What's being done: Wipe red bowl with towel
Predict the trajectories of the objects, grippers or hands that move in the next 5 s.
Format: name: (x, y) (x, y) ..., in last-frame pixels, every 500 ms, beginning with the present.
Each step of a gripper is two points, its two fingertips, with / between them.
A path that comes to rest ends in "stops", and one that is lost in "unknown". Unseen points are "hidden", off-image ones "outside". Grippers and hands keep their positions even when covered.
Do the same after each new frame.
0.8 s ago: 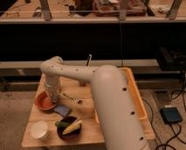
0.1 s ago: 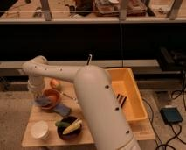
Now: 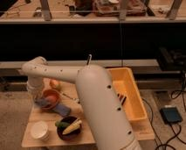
blue-gray towel: (42, 102) (47, 106) (53, 101) (52, 98) (46, 99) (44, 104) (51, 105) (52, 103) (46, 102) (44, 103) (53, 103)
robot's right gripper: (36, 99)/(35, 99) (41, 105)/(40, 105) (50, 100)/(49, 101) (50, 94)/(49, 95) (41, 94)/(40, 94) (37, 102)/(36, 103) (45, 106)/(44, 106) (53, 96)/(51, 97) (42, 96)/(40, 97) (34, 103)/(33, 103) (46, 105)/(45, 105)

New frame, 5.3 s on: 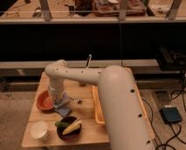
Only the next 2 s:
blue-gray towel: (62, 101) (61, 96) (57, 98) (54, 101) (50, 104)
robot's right gripper: (55, 101)/(54, 101) (55, 95)/(54, 95) (39, 97)/(38, 98) (36, 102)/(35, 102) (44, 103)/(42, 104)

